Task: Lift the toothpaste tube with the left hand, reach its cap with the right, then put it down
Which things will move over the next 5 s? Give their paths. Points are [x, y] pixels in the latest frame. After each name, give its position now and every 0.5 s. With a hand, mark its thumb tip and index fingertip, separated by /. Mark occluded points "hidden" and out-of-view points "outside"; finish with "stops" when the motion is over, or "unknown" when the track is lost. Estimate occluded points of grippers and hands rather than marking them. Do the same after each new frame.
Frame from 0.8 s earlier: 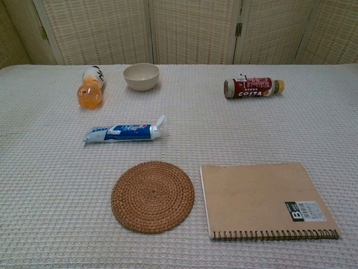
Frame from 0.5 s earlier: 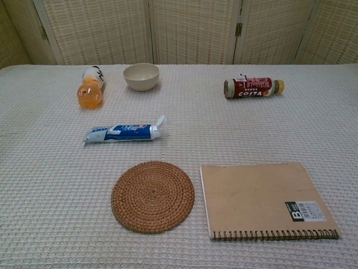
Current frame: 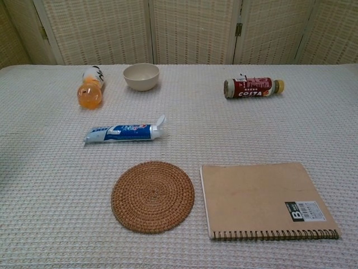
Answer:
blue and white toothpaste tube: [125, 133] [125, 133] [125, 133] [125, 133] [123, 133] [118, 132] [116, 132] [112, 130] [118, 121] [145, 103] [171, 93]
left robot hand: outside [51, 116]/[76, 74] [84, 128]/[104, 94] [111, 138]/[126, 113] [112, 138]/[121, 122] [108, 137]/[115, 124] [114, 140]/[121, 126] [112, 137]/[116, 123] [119, 127]/[122, 113] [144, 111]/[147, 93] [169, 102]/[172, 82]

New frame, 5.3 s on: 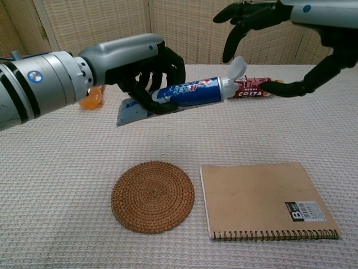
blue and white toothpaste tube: [178, 97] [176, 93] [182, 77] [190, 67] [196, 65] [198, 62] [196, 61] [187, 71] [156, 113] [133, 121] [139, 130]
left robot hand: [177, 107]/[180, 86] [175, 102]/[176, 81] [180, 89]/[178, 66] [186, 82]/[182, 59] [192, 80]/[187, 56] [194, 77]/[189, 53] [193, 75]/[189, 51] [185, 84]/[182, 61] [155, 121]/[159, 101] [124, 126]/[136, 99] [69, 106]/[82, 70]
right robot hand: [260, 85]/[225, 61] [267, 95]/[238, 72] [268, 78]/[251, 38] [241, 29]/[231, 4] [211, 5]/[204, 0] [195, 3]/[189, 0] [187, 1]/[182, 0] outside outside outside outside

